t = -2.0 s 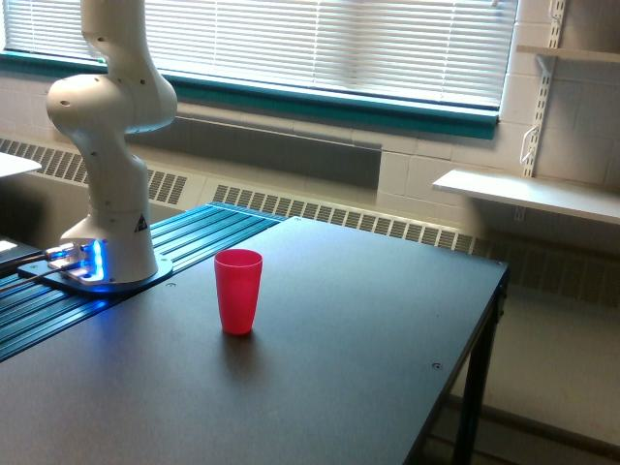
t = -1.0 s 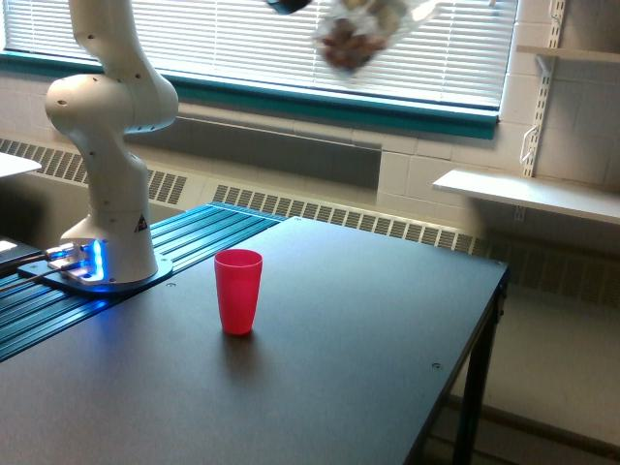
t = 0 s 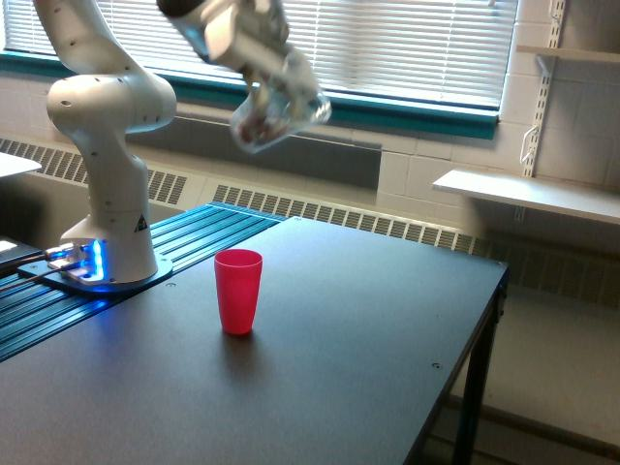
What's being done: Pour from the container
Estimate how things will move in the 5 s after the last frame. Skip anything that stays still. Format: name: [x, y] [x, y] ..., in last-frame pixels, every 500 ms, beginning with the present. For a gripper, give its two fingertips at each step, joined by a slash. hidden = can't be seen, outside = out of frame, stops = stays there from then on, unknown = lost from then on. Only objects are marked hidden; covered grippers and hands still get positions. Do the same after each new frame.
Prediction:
clear plastic container: [280, 112] [254, 123] [229, 132] [203, 148] [183, 182] [176, 188] [170, 193] [162, 211] [158, 215] [166, 226] [163, 222]
small brown pieces: [256, 130] [229, 140] [203, 147] [180, 161] [163, 193] [158, 199] [154, 204] [146, 218] [139, 217] [141, 232] [140, 230]
gripper: [279, 111]/[283, 113] [251, 135]/[255, 135] [225, 137]/[229, 137] [201, 149]/[205, 149] [178, 187]/[183, 187] [159, 189]/[164, 188] [165, 198]/[169, 197] [158, 216]/[163, 213] [151, 216]/[155, 214] [157, 229]/[161, 226] [160, 223]/[163, 220]

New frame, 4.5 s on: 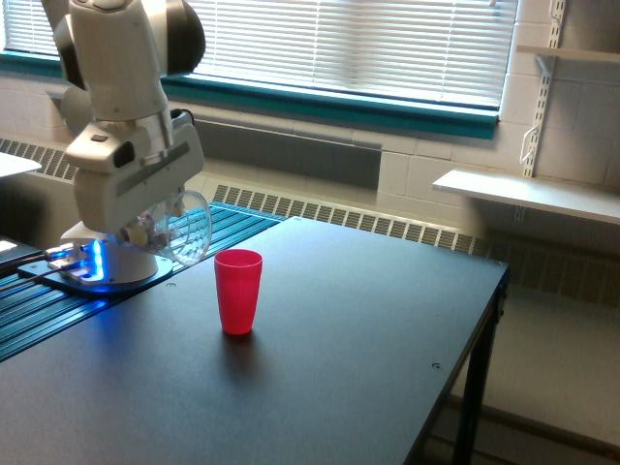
clear plastic container: [166, 226] [163, 222] [160, 218] [160, 216] [173, 215] [192, 218] [204, 224] [212, 227] [219, 227] [227, 227] [235, 229]
small brown pieces: [141, 232] [140, 230] [139, 228] [140, 227] [151, 228] [171, 232] [186, 238] [196, 241] [205, 242] [217, 243] [231, 246]
gripper: [157, 229]/[161, 226] [160, 223]/[163, 220] [158, 222]/[160, 219] [162, 220]/[163, 217] [176, 221]/[176, 218] [195, 224]/[194, 221] [205, 228]/[203, 225] [212, 230]/[210, 228] [217, 230]/[213, 228] [231, 228]/[226, 228] [238, 232]/[232, 232]

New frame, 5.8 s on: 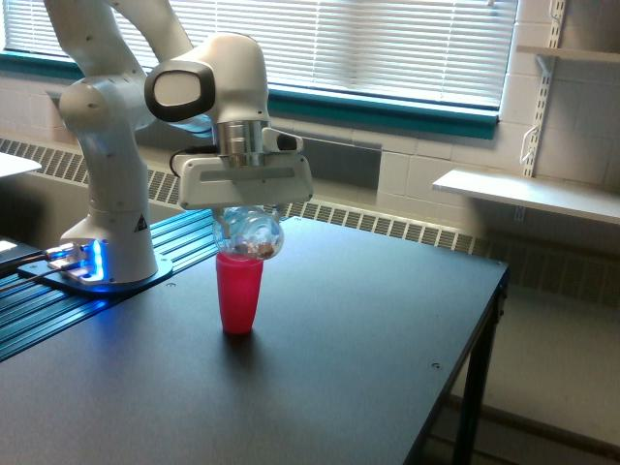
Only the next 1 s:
clear plastic container: [248, 232] [255, 228] [261, 226]
gripper: [255, 236]/[250, 236] [265, 232]/[260, 232] [267, 229]/[263, 230]

